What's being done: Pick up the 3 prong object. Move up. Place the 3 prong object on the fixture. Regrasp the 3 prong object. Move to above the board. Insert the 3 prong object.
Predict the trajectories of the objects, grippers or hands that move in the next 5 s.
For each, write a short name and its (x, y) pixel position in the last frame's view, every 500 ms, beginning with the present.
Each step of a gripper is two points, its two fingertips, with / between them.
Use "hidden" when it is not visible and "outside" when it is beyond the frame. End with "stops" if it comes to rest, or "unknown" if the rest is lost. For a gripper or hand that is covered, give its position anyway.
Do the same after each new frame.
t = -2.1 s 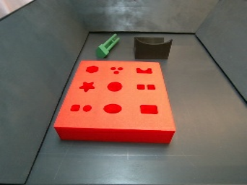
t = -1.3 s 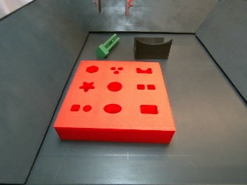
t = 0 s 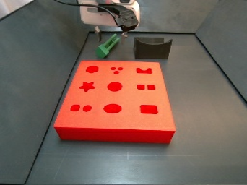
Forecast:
green three-prong peg: (107, 46) (107, 46) (104, 46) (101, 45) (100, 46) (98, 47) (98, 40) (96, 29) (94, 14) (98, 2) (111, 0)
gripper: (122, 44)/(102, 42) (119, 47)/(99, 45) (115, 47)/(96, 44) (109, 46)/(101, 45) (108, 47)/(99, 45) (107, 48)/(99, 46) (107, 40)/(98, 39) (107, 30)/(98, 29) (106, 14)/(96, 13) outside outside

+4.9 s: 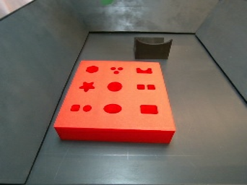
green three-prong peg: (108, 0) (120, 0) hidden (146, 1) (149, 1) (154, 1) (156, 6) (156, 24) (156, 35) (156, 40) (156, 40)
gripper: outside outside outside (148, 3)/(136, 4) (158, 5)/(145, 6) (164, 5)/(151, 5) (162, 11)/(150, 11) (160, 31)/(149, 31) (160, 41)/(150, 41) (167, 39)/(144, 39) (171, 21)/(146, 21)

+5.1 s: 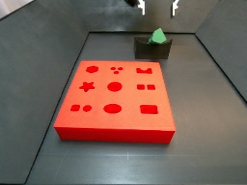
gripper: (172, 16)/(147, 16) (180, 1)/outside outside outside outside outside outside outside (174, 8)/(147, 7) (170, 28)/(145, 29) (162, 43)/(148, 43)

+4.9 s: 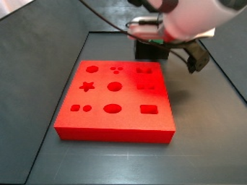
green three-prong peg: (156, 40) (158, 31) (162, 10) (164, 0) hidden hidden hidden (127, 0) stops
gripper: (167, 41)/(143, 42) (164, 35)/(153, 35) (169, 14)/(157, 14) outside outside outside outside outside outside outside outside

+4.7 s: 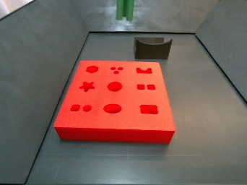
green three-prong peg: (127, 0) (125, 2) (125, 8) (127, 20) (128, 29) (126, 32) (123, 34) (123, 35) (122, 37) (121, 38) (121, 39)
gripper: outside outside outside (140, 17)/(124, 11) (137, 25)/(124, 19) (136, 32)/(125, 25) (129, 33)/(119, 25) (130, 33)/(121, 25) (129, 35)/(120, 28) (128, 36)/(119, 28) (127, 37)/(118, 30)

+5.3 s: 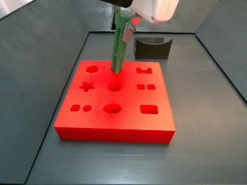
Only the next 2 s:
green three-prong peg: (120, 41) (119, 45) (119, 49) (118, 54) (117, 58)
gripper: (126, 40)/(118, 32) (126, 45)/(117, 37) (126, 47)/(118, 39) (120, 57)/(113, 50) (120, 57)/(113, 50)

